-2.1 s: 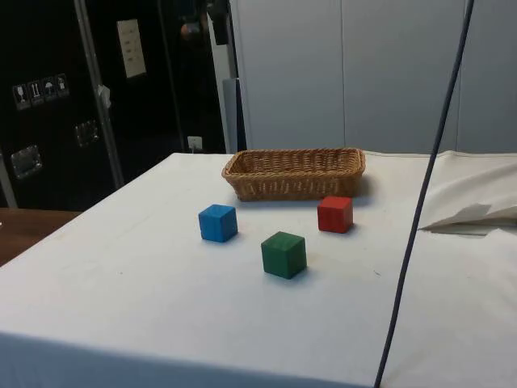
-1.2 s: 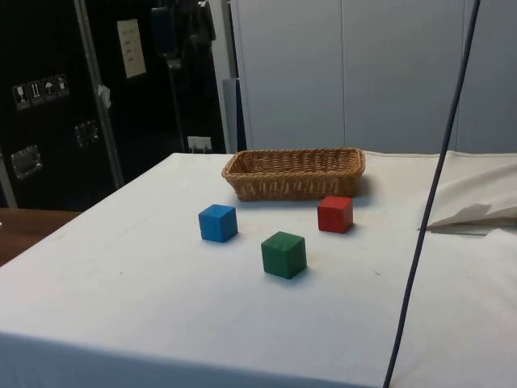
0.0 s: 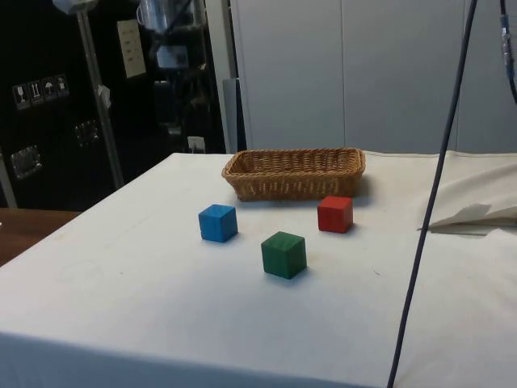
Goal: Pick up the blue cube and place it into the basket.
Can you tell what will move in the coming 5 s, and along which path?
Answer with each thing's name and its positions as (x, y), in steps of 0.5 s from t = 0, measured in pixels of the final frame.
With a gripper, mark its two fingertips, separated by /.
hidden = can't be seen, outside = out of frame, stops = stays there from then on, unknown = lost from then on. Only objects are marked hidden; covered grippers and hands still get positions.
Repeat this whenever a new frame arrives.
blue cube: (218, 223) (218, 223) (218, 223) (218, 223) (218, 223) (218, 223) (218, 223) (218, 223) (218, 221) (215, 215) (211, 201)
black robot gripper: (179, 150)/(204, 130) (185, 167)/(208, 147) (188, 185)/(212, 163) (192, 200)/(217, 176) (197, 209)/(222, 186) (201, 218)/(226, 194) (204, 226)/(230, 201) (209, 230)/(229, 209) (212, 231)/(226, 215) (209, 225)/(224, 209) (205, 210)/(220, 195)

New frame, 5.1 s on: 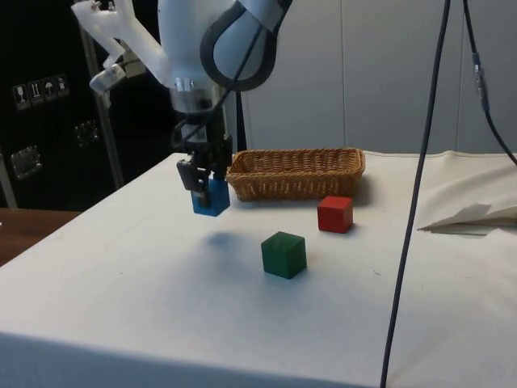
blue cube: (210, 197) (207, 179) (206, 165) (207, 147) (216, 134) (229, 126) (242, 118) (254, 114) (266, 111) (275, 112) (282, 120)
black robot gripper: (204, 207)/(220, 192) (201, 189)/(217, 175) (200, 174)/(215, 160) (201, 156)/(217, 143) (210, 143)/(226, 131) (223, 134)/(238, 123) (236, 125)/(250, 115) (249, 122)/(263, 112) (262, 119)/(275, 109) (271, 119)/(284, 109) (277, 128)/(290, 118)

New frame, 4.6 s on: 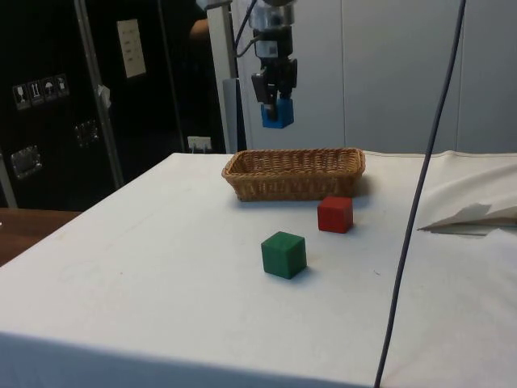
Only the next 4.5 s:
blue cube: (277, 112) (283, 122) (288, 130) (290, 135) (290, 144) (291, 157) (292, 162) (293, 167) stops
black robot gripper: (273, 120)/(286, 110) (279, 130)/(291, 120) (284, 138)/(296, 128) (286, 143)/(299, 133) (287, 152)/(298, 141) (286, 164)/(298, 152) (284, 168)/(301, 154) (282, 167)/(303, 152) (278, 151)/(299, 136) (275, 137)/(296, 124)

